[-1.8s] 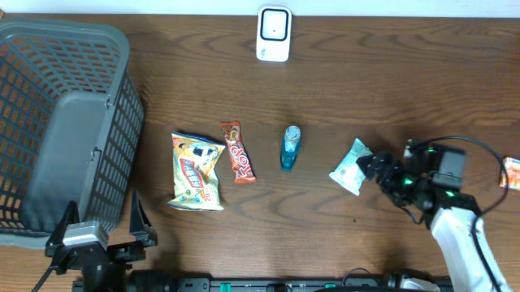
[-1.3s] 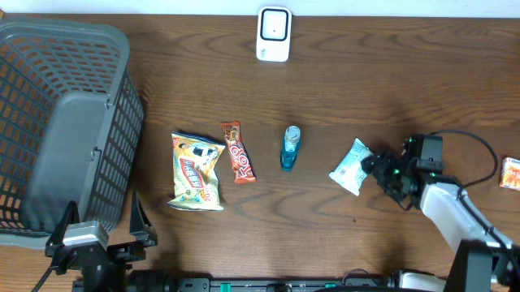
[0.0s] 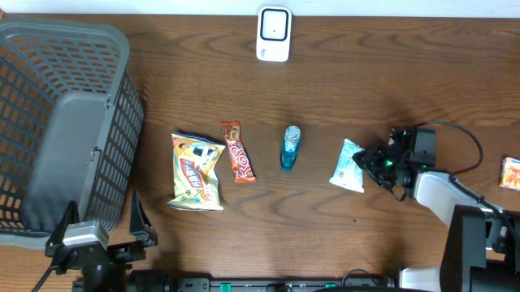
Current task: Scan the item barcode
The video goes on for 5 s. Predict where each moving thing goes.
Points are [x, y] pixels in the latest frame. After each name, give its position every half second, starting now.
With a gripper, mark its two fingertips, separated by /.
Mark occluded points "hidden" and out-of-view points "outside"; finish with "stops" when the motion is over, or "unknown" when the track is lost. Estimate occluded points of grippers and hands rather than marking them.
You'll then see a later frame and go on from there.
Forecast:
light blue wipes packet: [351, 166] [347, 175] [349, 180] [348, 182] [348, 172] [348, 144] [348, 117] hidden hidden hidden hidden
robot's right gripper: [355, 161]/[360, 166] [351, 170]/[351, 170] [354, 170]/[354, 170] [356, 172]/[356, 172] [356, 173]/[356, 173] [361, 157]/[361, 157] [363, 112]/[363, 112] [321, 46]/[321, 46] [304, 11]/[304, 11] outside [266, 4]/[266, 4]

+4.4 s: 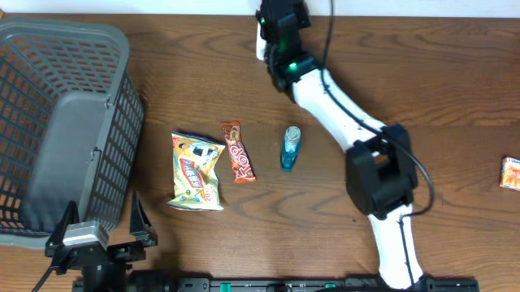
light blue wipes packet: hidden hidden [278, 16] [384, 43] [476, 66] [499, 90] [494, 121] [488, 152] stops
robot's right gripper: outside [267, 0]/[267, 0] outside outside [484, 76]/[484, 76] [515, 120]/[516, 121] [511, 123]/outside [463, 79]/[476, 93] [312, 98]/[353, 117] [271, 125]/[314, 137] [276, 133]/[316, 142]

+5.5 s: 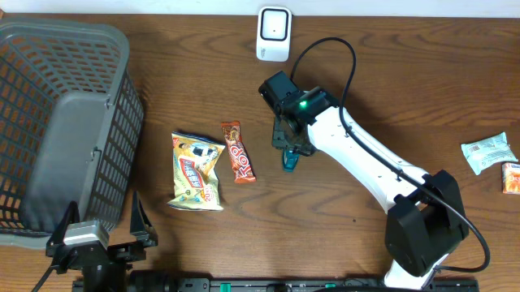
teal mouthwash bottle: [291, 149] [300, 154] [301, 154] [301, 154] [301, 154] hidden hidden hidden hidden hidden [289, 159]
robot's right gripper: [286, 139]/[302, 141] [293, 151]/[308, 143] [288, 155]/[308, 137] [266, 129]/[304, 107] [279, 133]/[322, 115] [288, 154]/[331, 142] [280, 152]/[320, 138] [287, 144]/[311, 137] [298, 139]/[308, 137] [290, 152]/[299, 145] [278, 175]/[288, 160]

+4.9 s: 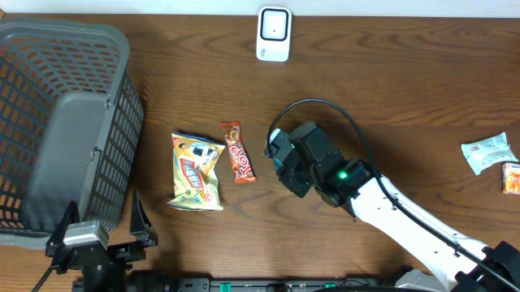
teal mouthwash bottle: [289, 159] [289, 159] [288, 159] [290, 159] [291, 158] [291, 159] [292, 160] [292, 159] [292, 158] [291, 168] [282, 191]
robot's right gripper: [279, 170]/[288, 159] [273, 179]/[289, 156] [277, 174]/[291, 154] [283, 170]/[299, 150] [284, 169]/[303, 148] [285, 179]/[313, 145] [282, 175]/[312, 146] [272, 161]/[299, 137] [285, 150]/[293, 143] [285, 158]/[294, 150] [281, 182]/[287, 179]

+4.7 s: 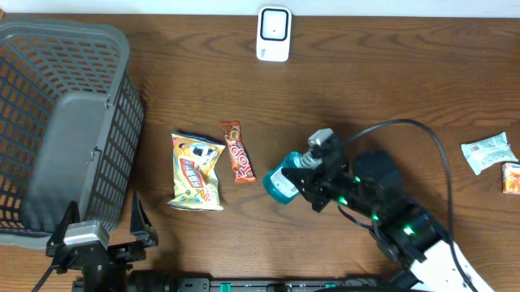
light blue wipes packet: [488, 152] [488, 152] [488, 152] [488, 152] [488, 152] [488, 152] [488, 152] [488, 152] [488, 152] [491, 160] [492, 162]
teal mouthwash bottle: [288, 175] [278, 201] [279, 200] [282, 162] [285, 118] [288, 46] [290, 20] [342, 30] hidden [495, 120] [495, 120]
small orange packet: [512, 178] [512, 178] [512, 178] [512, 178] [512, 178] [512, 178] [512, 178] [512, 178] [512, 178] [512, 191] [513, 195]
robot's right gripper: [285, 168]/[294, 161] [279, 184]/[285, 184] [278, 186]/[284, 181] [276, 170]/[284, 163] [277, 95]/[287, 89] [278, 23]/[287, 18] [276, 16]/[281, 10] [314, 18]/[318, 11] [445, 64]/[455, 60] [481, 110]/[508, 109] [405, 52]/[445, 56]

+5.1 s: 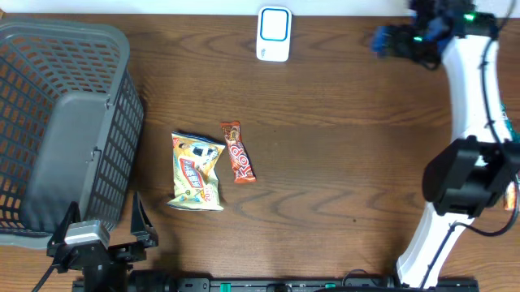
red candy bar: [238, 152] [238, 152] [238, 152] [243, 156] [250, 161] [247, 163] [238, 175] [236, 178] [238, 151] [242, 94] [245, 20]
robot's right gripper: [372, 45]/[408, 49] [246, 136]/[280, 127] [227, 162]/[254, 143] [238, 152]/[247, 145] [261, 156]/[261, 156] [243, 156]/[243, 156] [232, 172]/[232, 172] [233, 174]/[233, 174] [242, 157]/[242, 157] [241, 109]/[241, 109] [252, 29]/[252, 29]

